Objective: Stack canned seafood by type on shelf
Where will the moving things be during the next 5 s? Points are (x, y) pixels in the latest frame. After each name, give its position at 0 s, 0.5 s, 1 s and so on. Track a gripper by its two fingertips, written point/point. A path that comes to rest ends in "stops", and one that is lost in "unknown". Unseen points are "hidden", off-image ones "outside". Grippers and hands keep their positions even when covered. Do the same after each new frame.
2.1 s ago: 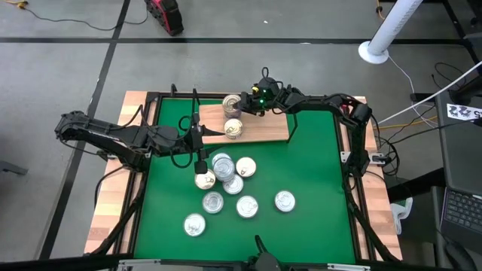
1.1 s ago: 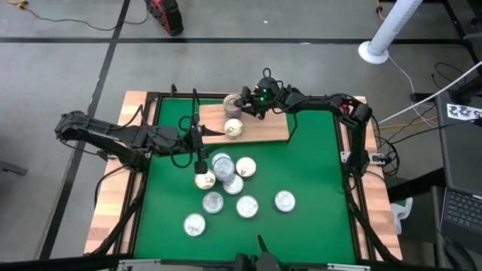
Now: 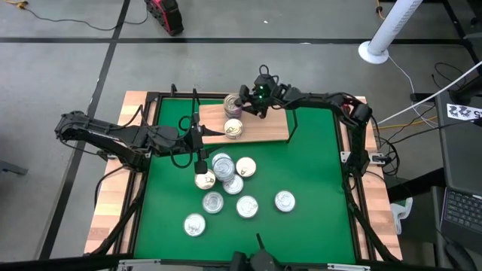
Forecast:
robot's left gripper: (225, 135)/(226, 145) (225, 135)/(226, 145) (225, 135)/(226, 145) (225, 138)/(226, 148) (227, 169)/(225, 178) (230, 178)/(228, 186) (230, 176)/(229, 183) (226, 173)/(226, 181) (225, 174)/(224, 180) (225, 177)/(225, 177) (227, 177)/(227, 177)
robot's right gripper: (235, 101)/(242, 108) (237, 102)/(245, 108) (235, 104)/(242, 110) (237, 103)/(243, 105) (243, 119)/(247, 113) (253, 166)/(252, 154) (259, 175)/(258, 162) stops

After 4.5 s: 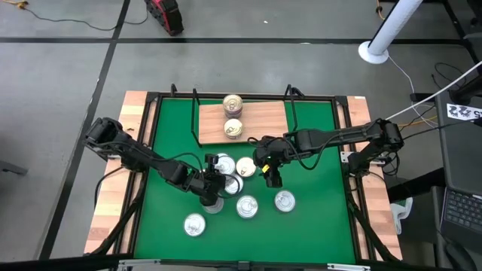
flat silver can: (225, 166) (226, 167) (226, 165) (226, 157) (221, 144) (215, 132) (212, 122) (210, 114) hidden hidden hidden
robot's left gripper: (225, 177)/(225, 177) (227, 177)/(227, 177) (227, 174)/(227, 174) (229, 167)/(229, 167) (223, 153)/(223, 153) (217, 141)/(217, 141) (215, 129)/(215, 129) (216, 121)/(216, 121) (217, 116)/(217, 116) stops

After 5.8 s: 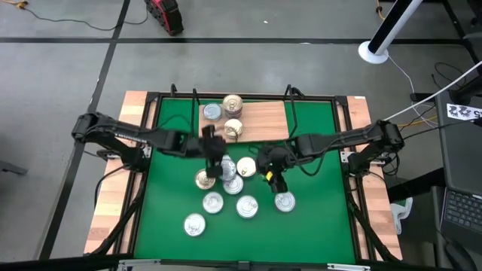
flat silver can: (226, 170) (226, 170) (226, 170) (226, 168) (227, 167) (227, 166) (227, 163) (223, 152) (218, 141) (215, 132) (214, 131)
robot's left gripper: (228, 150)/(229, 155) (226, 179)/(225, 185) (227, 176)/(225, 185) (226, 175)/(224, 182) (225, 177)/(225, 177) (226, 177)/(226, 177) (226, 173)/(226, 173) (223, 164)/(223, 164) (218, 149)/(218, 149) (217, 140)/(217, 140) (216, 136)/(216, 138)
robot's right gripper: (264, 182)/(261, 169) (268, 197)/(263, 183) stops

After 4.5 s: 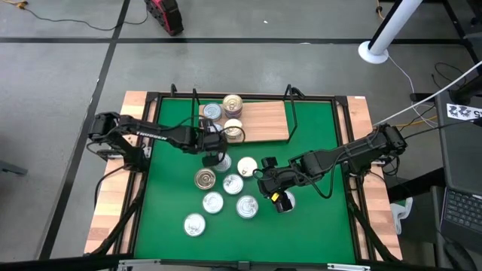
robot's left gripper: (217, 140)/(217, 140) (216, 136)/(216, 138) (217, 139)/(217, 142) (222, 152)/(222, 155) (237, 170)/(236, 173) (239, 170)/(238, 173) (240, 168)/(238, 171) (240, 169)/(238, 172) (240, 171)/(238, 173) (241, 172)/(241, 172) (243, 171)/(243, 171)
robot's right gripper: (264, 197)/(260, 183) (264, 197)/(260, 183) (269, 196)/(264, 183) (270, 181)/(267, 169) (264, 184)/(261, 172) (261, 185)/(257, 173) (259, 186)/(255, 175) (259, 186)/(255, 175) (259, 186)/(255, 175) (259, 186)/(255, 175) (258, 181)/(255, 170)

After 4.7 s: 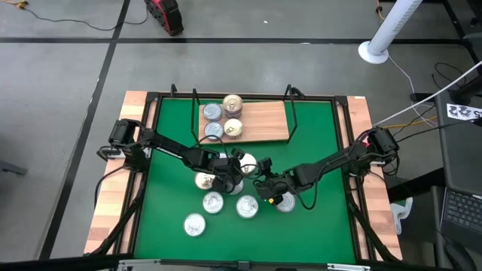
robot's left gripper: (241, 172)/(241, 172) (244, 169)/(244, 169) (248, 166)/(248, 166) (249, 166)/(249, 166) (249, 166)/(249, 166) (249, 164)/(249, 164) (249, 164)/(249, 164) (249, 164)/(249, 164) (250, 158)/(250, 158) (249, 149)/(249, 149) (243, 154)/(243, 165)
robot's right gripper: (259, 186)/(255, 174) (258, 180)/(255, 169) (256, 178)/(254, 167) (257, 172)/(255, 162) (255, 170)/(254, 160) (255, 172)/(254, 161) (255, 169)/(254, 159) (256, 173)/(255, 163) stops

